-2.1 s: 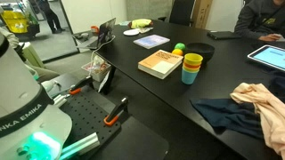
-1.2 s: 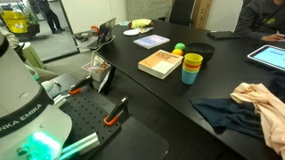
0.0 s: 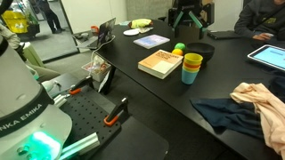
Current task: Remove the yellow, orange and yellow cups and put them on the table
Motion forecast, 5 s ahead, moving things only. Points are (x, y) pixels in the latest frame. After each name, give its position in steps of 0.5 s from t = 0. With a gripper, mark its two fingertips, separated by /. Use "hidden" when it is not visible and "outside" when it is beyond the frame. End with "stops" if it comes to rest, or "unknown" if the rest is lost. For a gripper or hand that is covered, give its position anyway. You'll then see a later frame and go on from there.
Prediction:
yellow cup: (192, 63) (192, 63) (192, 63) (193, 63) (193, 63) (195, 61) (200, 51) (202, 42) (198, 50) (194, 59) (193, 63)
gripper: (201, 39)/(178, 38) (201, 48)/(182, 47) (195, 55)/(179, 53) (194, 56)/(181, 54) (189, 57)/(186, 56) (188, 57)/(187, 57) (195, 43)/(194, 43) (196, 35)/(195, 35) (191, 44)/(191, 44) (189, 55)/(188, 55) (187, 59)/(186, 59)

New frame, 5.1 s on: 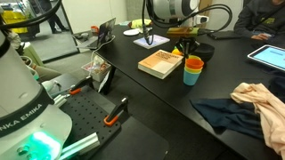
orange cup: (194, 68) (194, 68) (194, 68) (194, 68) (194, 68) (194, 68) (194, 68) (194, 66) (197, 57) (204, 51) (212, 56)
gripper: (187, 59)/(186, 59) (196, 56)/(185, 54) (200, 47)/(184, 45) (191, 52)/(176, 50) (195, 60)/(180, 58) (195, 61)/(182, 58) (191, 62)/(186, 61) (188, 62)/(187, 62) (191, 51)/(191, 51) (199, 41)/(198, 41) (205, 50)/(204, 50)

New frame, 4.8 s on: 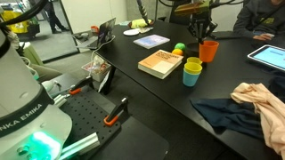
orange cup: (208, 52) (217, 62) (221, 67) stops
gripper: (202, 45)/(201, 45) (211, 57)/(210, 57) (214, 62)/(213, 62) (220, 62)/(212, 61) (225, 50)/(207, 49) (207, 42)/(191, 41) (195, 57)/(182, 54) (197, 65)/(185, 59) (194, 65)/(183, 58) (189, 64)/(181, 59) (184, 66)/(183, 65)

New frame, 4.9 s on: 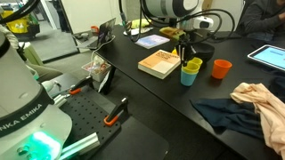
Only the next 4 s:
yellow cup: (190, 72) (190, 69) (190, 65) (196, 56) (208, 54) (223, 65) (220, 76) (217, 79) (215, 80)
gripper: (185, 67)/(182, 65) (184, 65)/(183, 65) (185, 59)/(184, 59) (191, 49)/(190, 49) (202, 45)/(201, 45) (216, 58)/(215, 58) (213, 69)/(212, 69) (212, 74)/(208, 72) (223, 69)/(208, 65)

